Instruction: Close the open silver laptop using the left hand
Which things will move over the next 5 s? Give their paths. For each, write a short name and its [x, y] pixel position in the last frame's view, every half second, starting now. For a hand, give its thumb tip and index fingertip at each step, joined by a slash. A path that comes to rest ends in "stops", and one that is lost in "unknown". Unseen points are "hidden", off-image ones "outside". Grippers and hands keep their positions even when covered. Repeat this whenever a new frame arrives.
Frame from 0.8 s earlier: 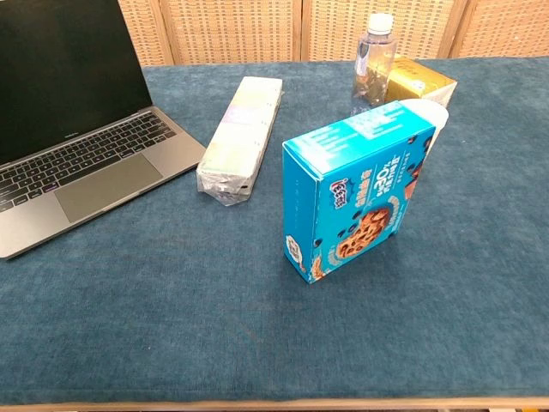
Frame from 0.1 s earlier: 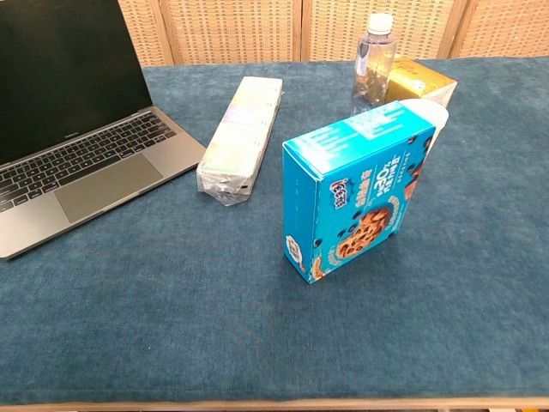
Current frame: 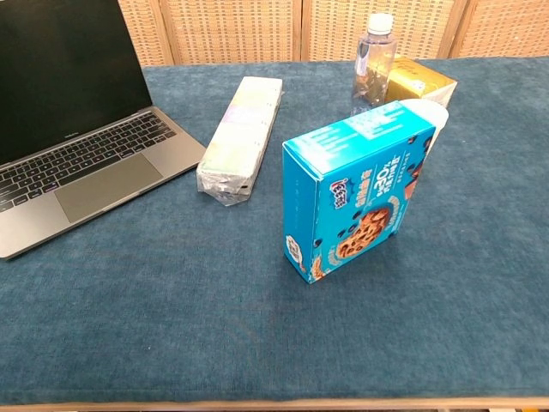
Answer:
silver laptop: [75, 127] [75, 127] [75, 127] [75, 127] [75, 128] [78, 132] [83, 152] [85, 169] [85, 175] stops
black and white robot hand: outside outside outside outside outside outside [57, 102]/[67, 98] [79, 130]/[84, 125] [100, 159]/[102, 153] [89, 135]/[90, 109] [73, 103]/[75, 58]

